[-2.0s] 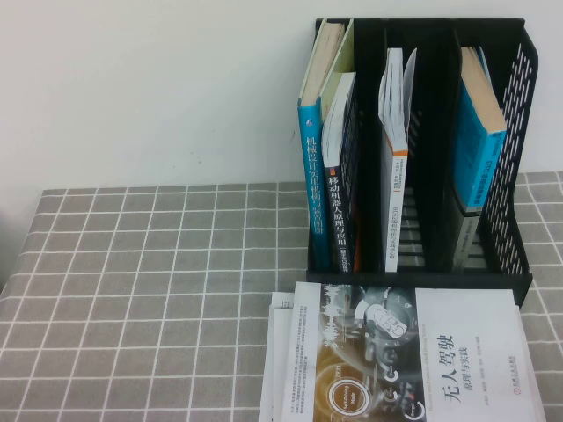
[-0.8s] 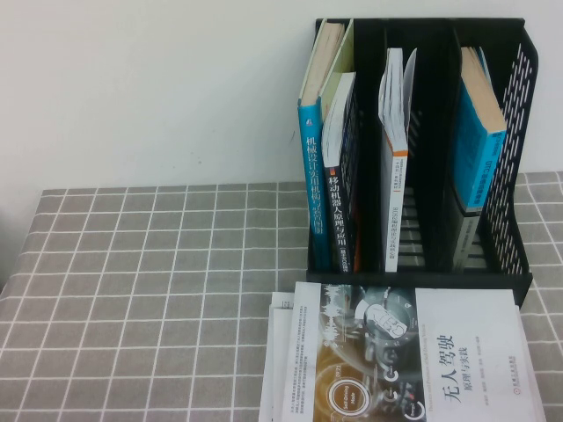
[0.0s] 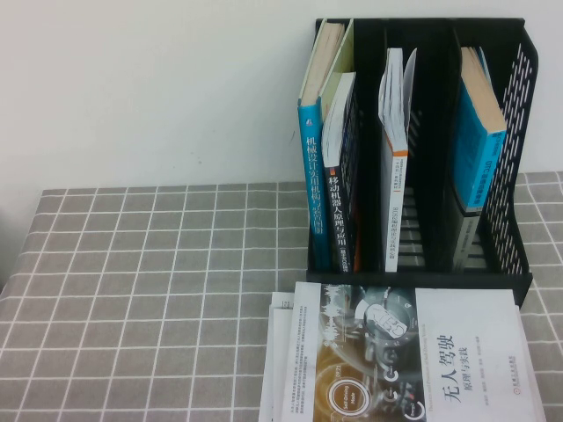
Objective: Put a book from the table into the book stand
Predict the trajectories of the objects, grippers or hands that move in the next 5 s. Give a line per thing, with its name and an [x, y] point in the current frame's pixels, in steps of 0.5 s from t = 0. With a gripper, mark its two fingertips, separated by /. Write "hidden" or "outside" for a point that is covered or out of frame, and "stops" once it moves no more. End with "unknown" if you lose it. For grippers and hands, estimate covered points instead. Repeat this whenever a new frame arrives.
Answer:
robot's left gripper: outside outside outside outside outside outside outside outside outside [97, 301]/[97, 301] [151, 307]/[151, 307]

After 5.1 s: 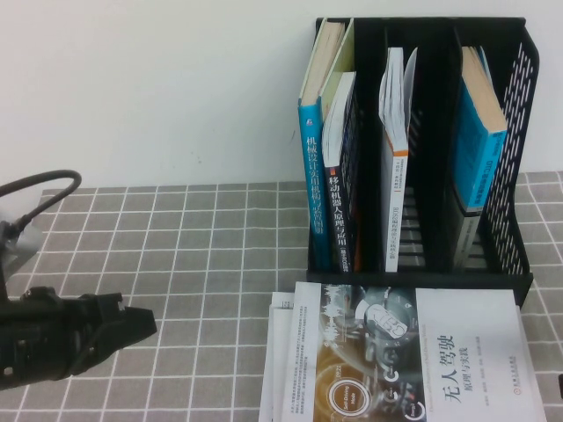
white and brown paperback book: [407, 365] [407, 365] [390, 364] [373, 362] [359, 361] [359, 361] [358, 361] [361, 359] [368, 328] [392, 261] [424, 163]
robot's left gripper: [151, 308]/[151, 308] [152, 306]/[152, 306] [152, 306]/[152, 306] [152, 307]/[152, 307] [180, 352]/[187, 345] [219, 367]/[236, 331] [255, 355]/[273, 327] [274, 352]/[277, 348] [264, 312]/[269, 308] [291, 204]/[301, 203] [378, 72]/[393, 71]
robot's right gripper: outside [534, 377]/[534, 377] [538, 386]/[538, 386] [507, 383]/[507, 383] [480, 391]/[480, 391] [479, 399]/[479, 399] [467, 407]/[467, 407] [469, 395]/[469, 395] [502, 354]/[502, 354] [514, 370]/[514, 370] outside

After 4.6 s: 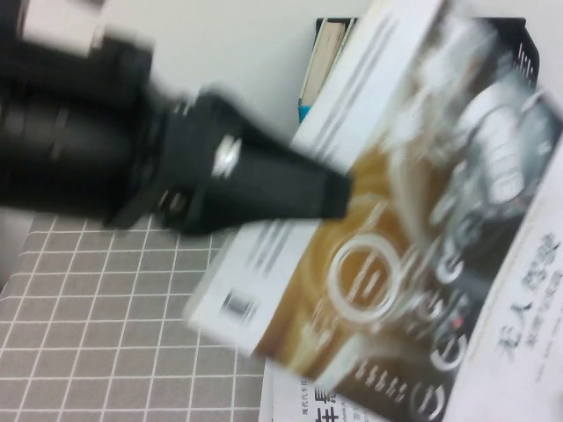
white and brown paperback book: [418, 224] [426, 147] [401, 101] [381, 73] [395, 107] [399, 149] [412, 160] hidden hidden [413, 164] [413, 164]
robot's left gripper: [320, 153]/[332, 151] [378, 38]/[392, 37] outside outside outside [363, 35]/[374, 34] [338, 9]/[351, 11] outside [351, 210]/[352, 210] [326, 223]/[326, 224] [111, 176]/[111, 176]
robot's right gripper: [514, 375]/[514, 375] outside outside outside outside outside outside outside outside stops

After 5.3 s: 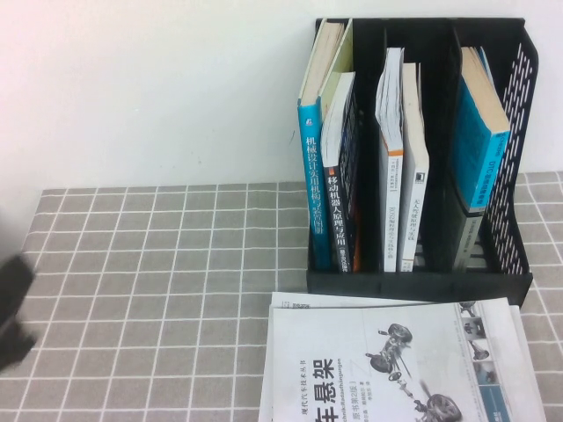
robot's left gripper: [24, 257]/[24, 257] outside outside outside stops

